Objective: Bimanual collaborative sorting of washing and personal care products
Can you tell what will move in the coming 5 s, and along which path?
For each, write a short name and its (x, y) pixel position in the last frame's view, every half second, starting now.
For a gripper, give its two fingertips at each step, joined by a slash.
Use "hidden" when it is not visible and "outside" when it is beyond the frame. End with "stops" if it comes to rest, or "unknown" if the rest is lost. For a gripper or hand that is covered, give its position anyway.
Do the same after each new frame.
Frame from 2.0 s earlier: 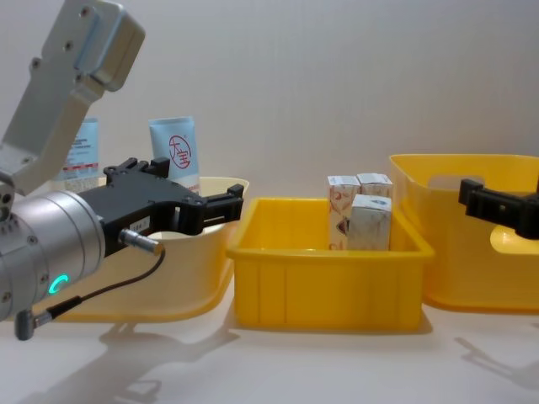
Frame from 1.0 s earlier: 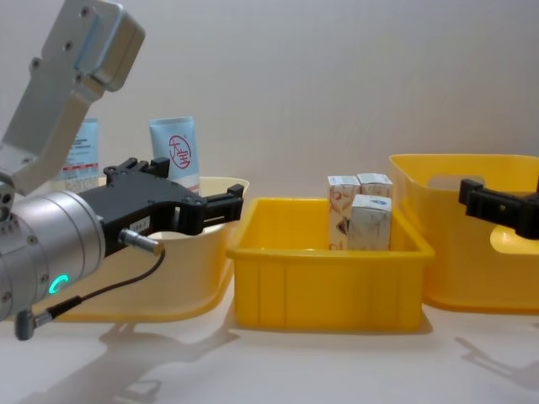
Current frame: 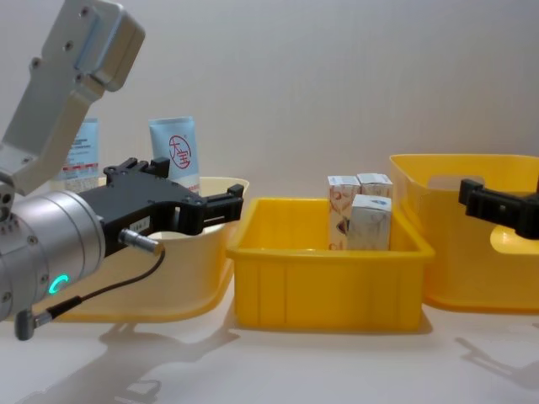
white soap box: (369, 240) (369, 240) (369, 240) (369, 240) (369, 240) (369, 240) (369, 240) (366, 240) (359, 239) (352, 238) (347, 238)
right gripper: (465, 193)/(537, 185) (454, 194)/(533, 184) (413, 212)/(490, 201) (381, 230)/(463, 224) (357, 224)/(443, 220) (343, 213)/(428, 210) (327, 213)/(411, 210) (316, 216)/(396, 213) (313, 216)/(388, 214) (310, 216)/(380, 215) (310, 216)/(371, 216)

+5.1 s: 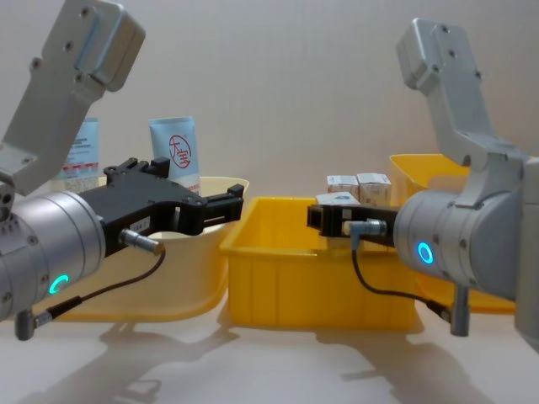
white soap box: (346, 238) (339, 239) (338, 239) (344, 221) (350, 202) (357, 167) (406, 94) (487, 66) (513, 88) (486, 135) (486, 205)
right gripper: (311, 216)/(369, 216) (312, 216)/(360, 216) (312, 216)/(360, 216) (320, 188)/(365, 188) (328, 159)/(370, 159) (336, 116)/(376, 116) (384, 38)/(423, 39) (463, 8)/(502, 7) (488, 30)/(526, 30) (462, 52)/(502, 52) (444, 61)/(495, 61)

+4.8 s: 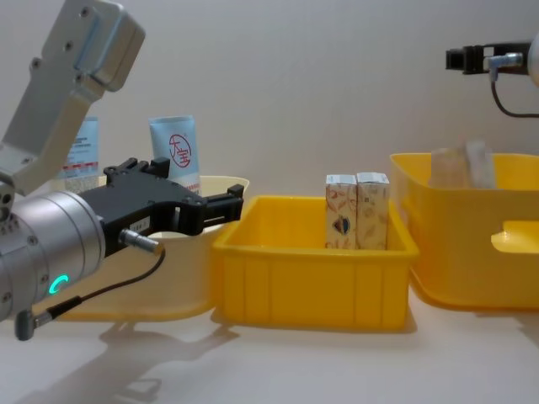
white soap box: (467, 187) (514, 233) (526, 244) (531, 244) stops
shallow yellow rectangular bin: (316, 262) (316, 262) (316, 262) (316, 262) (316, 262) (316, 262) (317, 262) (319, 262) (325, 262) (329, 262) (329, 262)
left gripper: (163, 167)/(237, 203) (163, 167)/(237, 203) (161, 167)/(235, 202) (148, 163)/(220, 193) (138, 162)/(207, 184) (129, 161)/(194, 176) (127, 162)/(189, 171) (136, 167)/(195, 174) (146, 175)/(202, 183) (153, 178)/(206, 186) (163, 180)/(201, 185)
right gripper: (449, 60)/(494, 59) (438, 64)/(498, 63) stops

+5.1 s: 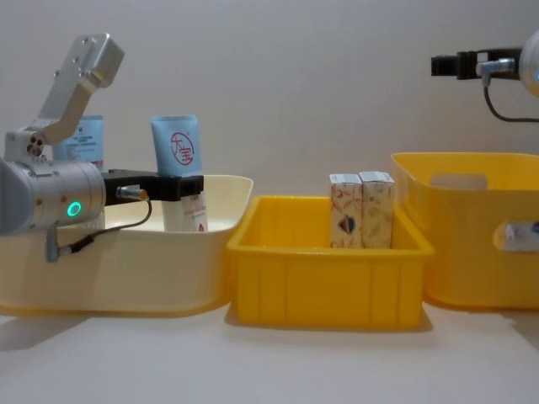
blue and white tube with red logo: (182, 193) (180, 193) (179, 193) (179, 192) (181, 182) (188, 160) (191, 150) (192, 148) (193, 146) (207, 101) (231, 28)
cream plastic tub: (115, 245) (115, 245) (115, 245) (115, 244) (116, 238) (117, 227) (117, 228) (114, 236) (112, 243) stops
blue and white tube with small print: (81, 191) (81, 191) (81, 191) (81, 190) (81, 185) (84, 175) (85, 176) (85, 183) (84, 190) (81, 192) (78, 192)
left gripper: (165, 180)/(200, 184) (171, 181)/(195, 184) (173, 181)/(194, 183) (173, 179)/(193, 182) (175, 168)/(195, 171) (182, 147)/(202, 149) (185, 137)/(205, 140) (187, 136)/(207, 139) (188, 135)/(208, 138) (202, 91)/(223, 93) (227, 18)/(247, 17)
right gripper: (435, 66)/(499, 65) (435, 66)/(499, 65) (435, 66)/(499, 65) (435, 66)/(499, 65) (435, 66)/(499, 65) (435, 66)/(499, 65) (435, 66)/(499, 65) (435, 66)/(499, 65) (435, 66)/(499, 65) (434, 66)/(498, 65) (417, 63)/(477, 62)

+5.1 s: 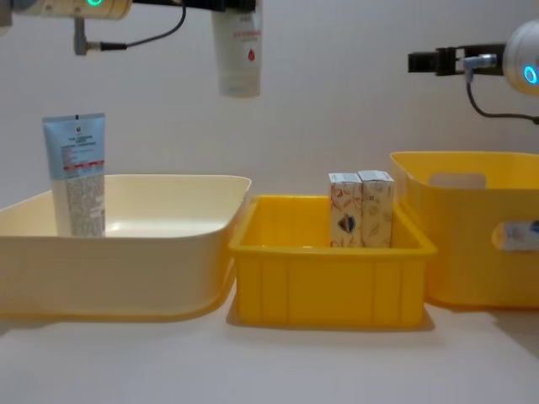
blue and white tube with red logo: (236, 13) (251, 0) (254, 4) (267, 5) (280, 5) (293, 6) (299, 9) (302, 13) (303, 13) (299, 13) (295, 13)
left gripper: (232, 3)/(252, 3) (247, 0)/(267, 0) (251, 0)/(271, 0) (263, 0)/(283, 0) (276, 0)/(296, 0) (289, 0)/(309, 0) (295, 0)/(316, 0) (298, 0)/(318, 0) (299, 0)/(319, 0) (296, 0)/(315, 0) (293, 0)/(313, 0)
right gripper: (411, 62)/(470, 61) (368, 56)/(418, 54) (318, 48)/(361, 45) (308, 57)/(349, 52) (297, 65)/(337, 59) (285, 73)/(321, 66) (262, 67)/(302, 61) (259, 55)/(301, 51) (255, 54)/(297, 50) (255, 56)/(292, 52) (259, 57)/(288, 53)

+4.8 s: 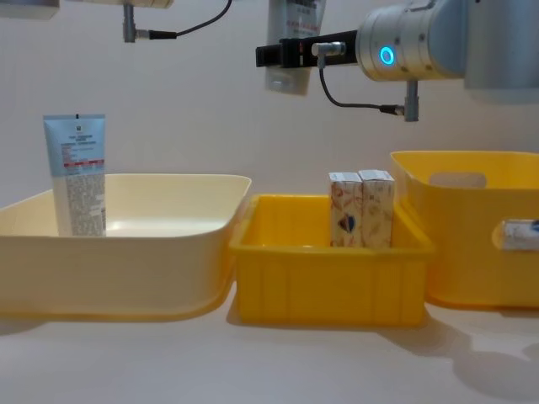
blue and white tube with red logo: (296, 13) (295, 13) (295, 13) (295, 13) (301, 8) (339, 5) (411, 13) (482, 20) hidden hidden hidden
left gripper: (293, 0)/(313, 0) (293, 0)/(313, 0) (291, 0)/(314, 0) (284, 0)/(318, 0) stops
right gripper: (259, 57)/(288, 53) (259, 57)/(288, 53) (259, 57)/(288, 53) (259, 57)/(288, 53) (266, 53)/(294, 49) (304, 49)/(333, 45) (375, 56)/(406, 53) (446, 64)/(479, 61) (484, 66)/(527, 64) (497, 67)/(537, 64) (501, 67)/(537, 65)

